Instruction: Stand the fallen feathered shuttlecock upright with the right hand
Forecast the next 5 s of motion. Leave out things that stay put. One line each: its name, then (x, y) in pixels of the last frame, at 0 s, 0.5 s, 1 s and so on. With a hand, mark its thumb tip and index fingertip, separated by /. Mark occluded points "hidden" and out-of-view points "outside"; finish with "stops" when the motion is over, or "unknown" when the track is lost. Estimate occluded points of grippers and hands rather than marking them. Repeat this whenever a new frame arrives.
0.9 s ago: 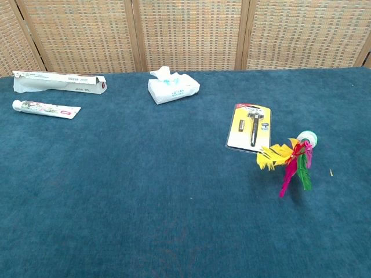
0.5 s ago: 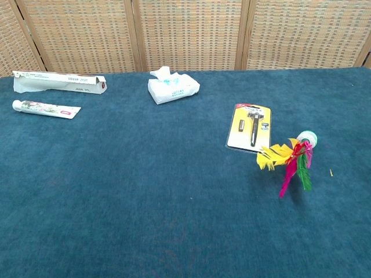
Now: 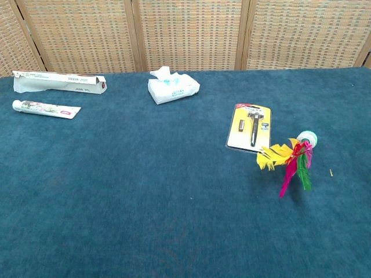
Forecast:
right robot hand: outside outside outside (254, 160)/(241, 137) (255, 166)/(243, 146) (263, 166)/(253, 148) (267, 168)/(260, 154) (268, 170)/(265, 159) (267, 170)/(265, 160) (266, 169)/(267, 161) (268, 165)/(270, 161)

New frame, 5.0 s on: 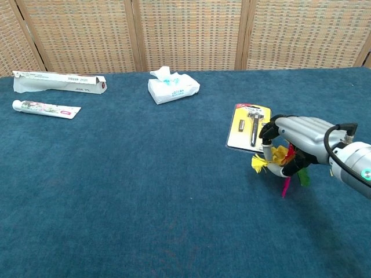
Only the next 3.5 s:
colorful feathered shuttlecock: (289, 159) (290, 156) (293, 125) (302, 115) (309, 116) (310, 114) stops
right robot hand: (268, 165)/(270, 161) (270, 160)/(271, 155) (291, 107)/(290, 99) (304, 88)/(304, 81) (308, 93)/(310, 86) (315, 91)/(312, 66) (326, 83)/(319, 34) outside

